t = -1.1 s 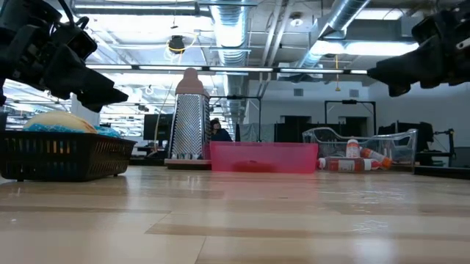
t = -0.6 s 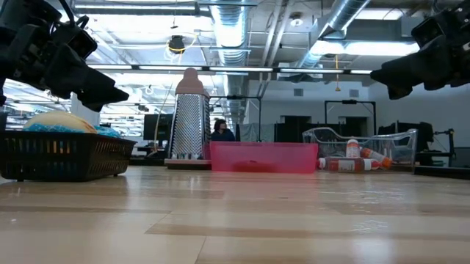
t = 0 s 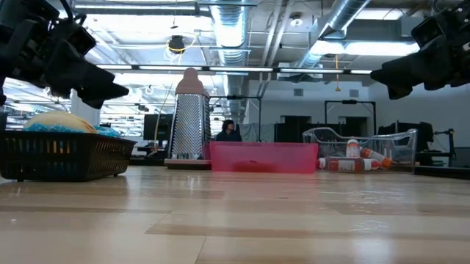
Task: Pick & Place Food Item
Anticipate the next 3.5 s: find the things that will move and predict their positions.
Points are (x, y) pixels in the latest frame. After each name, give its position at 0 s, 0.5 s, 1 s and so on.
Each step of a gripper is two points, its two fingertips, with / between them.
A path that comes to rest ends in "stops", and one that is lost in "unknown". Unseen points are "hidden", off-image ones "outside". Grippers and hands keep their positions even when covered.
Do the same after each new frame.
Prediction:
robot's left gripper: (129, 94)/(115, 83) (122, 55)/(106, 40) (119, 58)/(100, 43) (122, 46)/(103, 29) (124, 57)/(106, 41) (125, 62)/(107, 46) stops

